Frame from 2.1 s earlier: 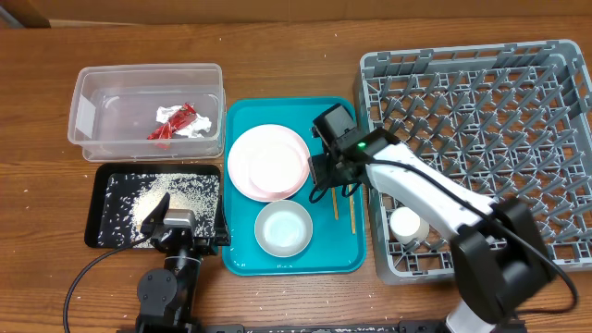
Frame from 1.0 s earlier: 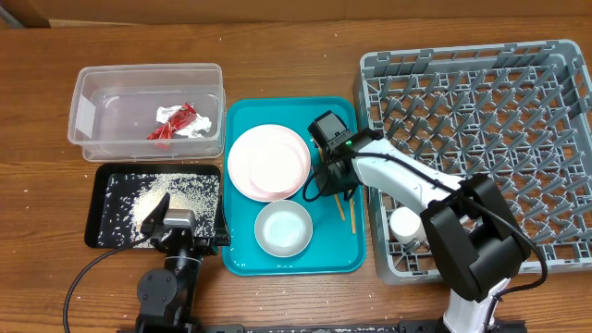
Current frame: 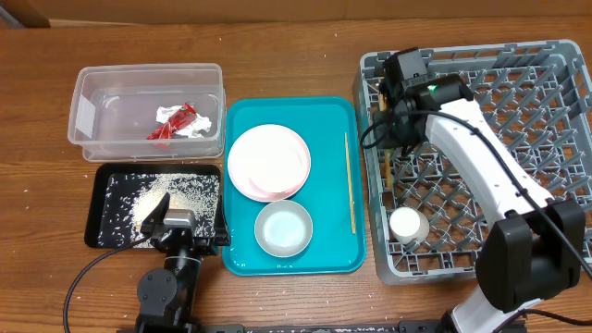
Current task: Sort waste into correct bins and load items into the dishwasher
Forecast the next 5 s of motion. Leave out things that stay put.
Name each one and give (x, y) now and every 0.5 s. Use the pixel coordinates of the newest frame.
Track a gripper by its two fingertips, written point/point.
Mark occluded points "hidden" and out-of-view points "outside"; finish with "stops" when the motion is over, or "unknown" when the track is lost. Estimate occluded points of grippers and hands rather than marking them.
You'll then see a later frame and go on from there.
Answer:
wooden chopstick: (385, 139) hidden hidden hidden hidden (386, 165) (386, 165) (386, 165) (386, 165) (386, 165) hidden
wooden chopstick: (350, 183) (350, 183) (350, 183) (347, 186) (343, 162) (379, 154) (388, 161) (388, 171) (388, 171) (388, 171) hidden
pale grey bowl: (283, 228) (283, 228) (283, 228) (284, 229) (287, 231) (288, 231) (288, 231) (288, 231) (288, 231) (301, 246) (317, 190)
robot's right gripper: (383, 140)/(397, 138) (321, 162)/(343, 152) (334, 174)/(355, 166) (345, 181)/(347, 179) (341, 158)/(341, 158) (385, 121)/(394, 120) (339, 159)/(361, 152) (306, 227)/(322, 212) (314, 228)/(323, 218) (323, 228)/(323, 228) (390, 144)/(391, 144)

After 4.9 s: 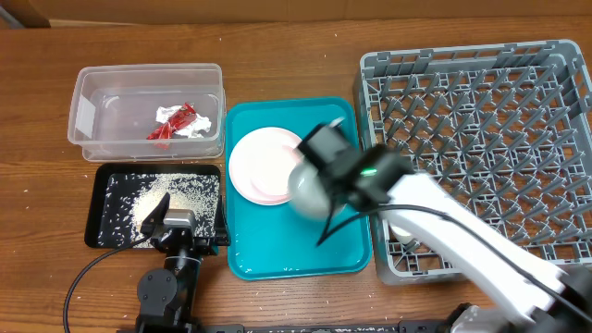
pale grey bowl: (317, 190) hidden hidden (488, 119) (486, 120) (473, 123) (479, 122) (475, 126) (456, 135) (451, 143) (445, 150)
robot's right gripper: (354, 171)/(354, 171) (521, 129)/(521, 129) (514, 142)/(514, 142) (498, 132)/(498, 132) (508, 130)/(508, 130) (486, 134)/(486, 134) (513, 134)/(514, 134) (489, 135)/(490, 135) (434, 142)/(465, 141) (319, 142)/(345, 143) (296, 179)/(306, 178)

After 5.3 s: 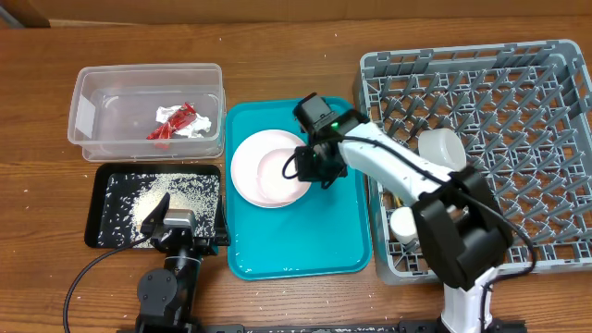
small pink bowl: (283, 175) (414, 115) (498, 101) (514, 117) (513, 137) (525, 139) (508, 143) (491, 165) (476, 182) stops
pale pink plate: (272, 168) (272, 168) (272, 168) (272, 168) (272, 168) (272, 168) (272, 168) (272, 168) (272, 169) (272, 170) (290, 151)
robot's right gripper: (310, 174)/(311, 174) (443, 117)/(444, 117) (560, 145)/(560, 145) (524, 151)/(525, 151) (530, 147)/(530, 147) (539, 154)/(539, 154) (527, 157)/(527, 157) (479, 156)/(506, 163) (375, 118)/(410, 124) (302, 164)/(328, 163) (320, 173)/(320, 173)

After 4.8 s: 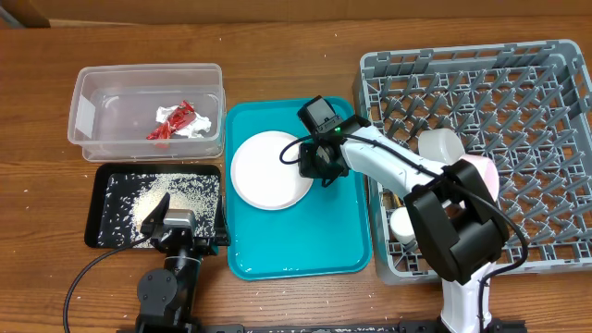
pale pink plate: (272, 170) (316, 122) (531, 70) (528, 82) (526, 95) (522, 93) (517, 80) stops
robot's right gripper: (313, 171)/(314, 171) (367, 126)/(367, 126) (572, 122)/(572, 122) (590, 134)/(590, 135) (552, 125)/(554, 125) (534, 116)/(537, 116) (478, 115)/(483, 115) (366, 150)/(424, 130) (413, 190)/(475, 170) (439, 151)/(501, 144) (429, 185)/(482, 179)

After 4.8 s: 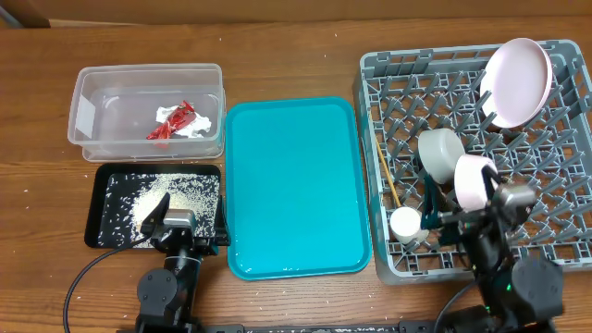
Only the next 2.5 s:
robot's right gripper: (428, 177)/(482, 169) (428, 183)/(478, 178) (422, 188)/(470, 185) stops

